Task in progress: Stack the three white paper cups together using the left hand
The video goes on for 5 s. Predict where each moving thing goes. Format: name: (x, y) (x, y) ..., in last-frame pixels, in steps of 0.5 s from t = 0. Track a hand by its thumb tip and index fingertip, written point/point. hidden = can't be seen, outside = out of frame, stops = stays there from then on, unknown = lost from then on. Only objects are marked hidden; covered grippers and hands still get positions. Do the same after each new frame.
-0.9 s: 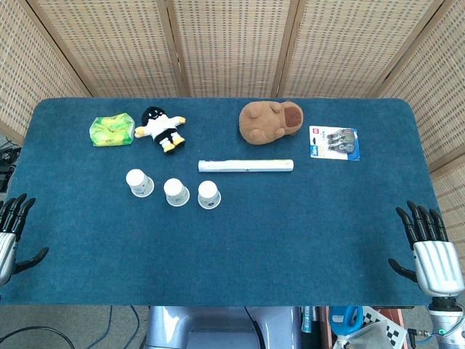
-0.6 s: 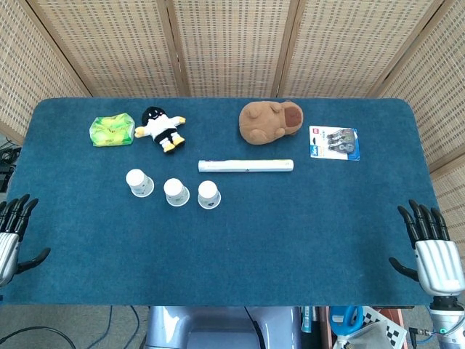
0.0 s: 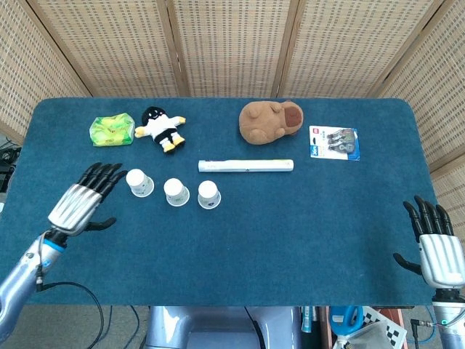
white paper cup: (209, 195) (209, 195) (209, 195) (209, 194) (206, 187) (170, 174) (168, 178) (167, 181) (172, 184) (175, 188) (176, 190)
left robot hand: (116, 219)/(126, 172) (174, 205)/(197, 164) (192, 206)/(212, 174) (199, 201)/(214, 178) (196, 195)/(209, 171) (162, 184)/(170, 158) (160, 187)/(168, 162) (159, 189)/(167, 162) (163, 190)/(174, 152) (147, 188)/(160, 142) (126, 188)/(135, 143)
right robot hand: (395, 254)/(405, 202) (403, 252)/(415, 200) (410, 250)/(425, 199) (413, 250)/(430, 198) (411, 250)/(427, 199) (406, 252)/(420, 200) (407, 252)/(422, 200) (408, 252)/(423, 200) (409, 252)/(424, 199) (408, 252)/(424, 200) (406, 253)/(421, 200)

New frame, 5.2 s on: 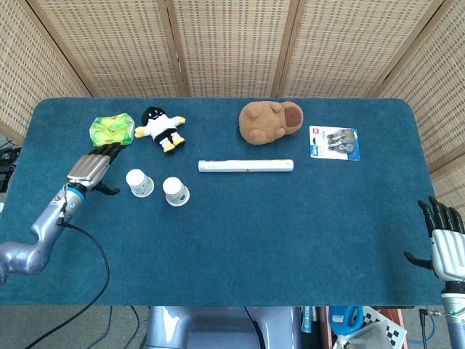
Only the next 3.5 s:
white paper cup: (139, 183) (139, 183) (142, 180) (137, 165) (147, 176) (163, 179) (170, 185) (175, 189)
left robot hand: (120, 190)/(126, 146) (131, 194)/(139, 163) (139, 187)/(143, 166) (134, 173)/(137, 151) (142, 183)/(148, 160) (157, 186)/(164, 163) (162, 187)/(172, 150) (119, 191)/(117, 142)

